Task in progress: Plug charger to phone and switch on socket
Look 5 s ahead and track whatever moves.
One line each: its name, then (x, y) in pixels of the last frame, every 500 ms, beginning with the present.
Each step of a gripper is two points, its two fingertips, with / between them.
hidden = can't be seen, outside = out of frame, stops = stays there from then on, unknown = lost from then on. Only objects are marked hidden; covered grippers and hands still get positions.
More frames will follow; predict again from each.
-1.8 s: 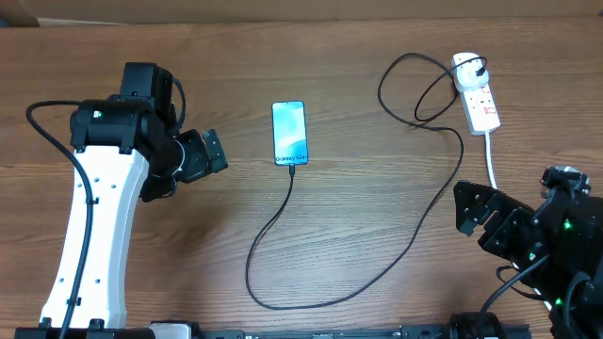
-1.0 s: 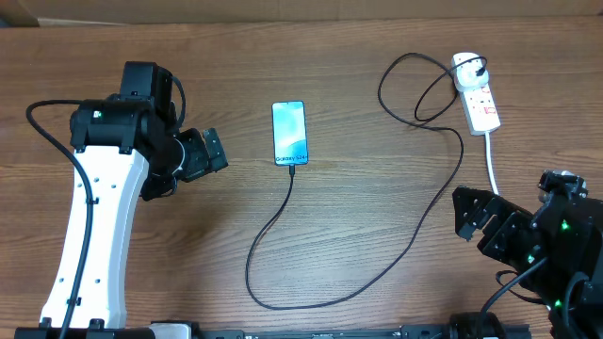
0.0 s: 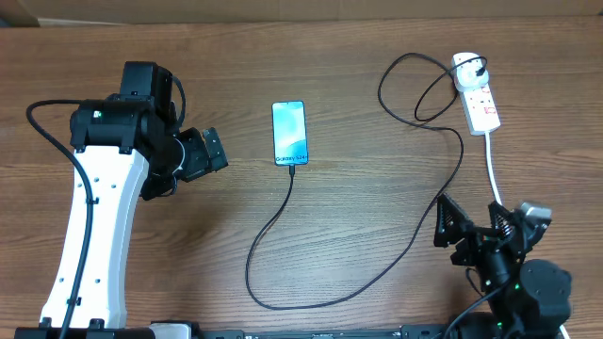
robot's left gripper: (175, 185)/(223, 163) (175, 185)/(223, 163) (175, 185)/(223, 163) (175, 185)/(223, 163) (175, 185)/(223, 163) (175, 185)/(223, 163) (175, 185)/(223, 163) (171, 185)/(220, 163) (170, 176)/(218, 155) (176, 153)/(223, 133) (176, 147)/(225, 134)
robot's right gripper: (442, 197)/(489, 202) (433, 187)/(479, 185) (428, 187)/(476, 181) (421, 193)/(470, 186) (427, 192)/(478, 186) stops

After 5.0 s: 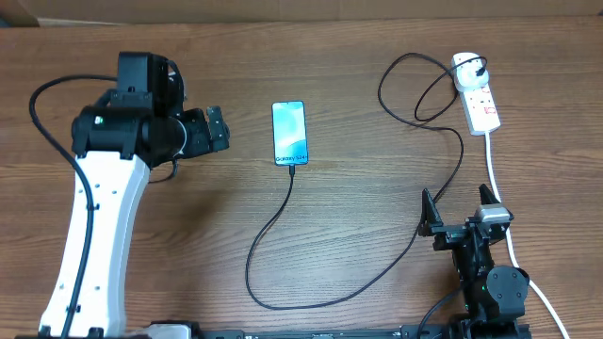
robot's left gripper: (176, 147)/(225, 134) (169, 171)/(219, 160) (166, 201)/(217, 199) (168, 205)/(219, 207) (167, 197)/(219, 202) (163, 183)/(216, 191) (162, 183)/(216, 190) (175, 198)/(222, 200) stops

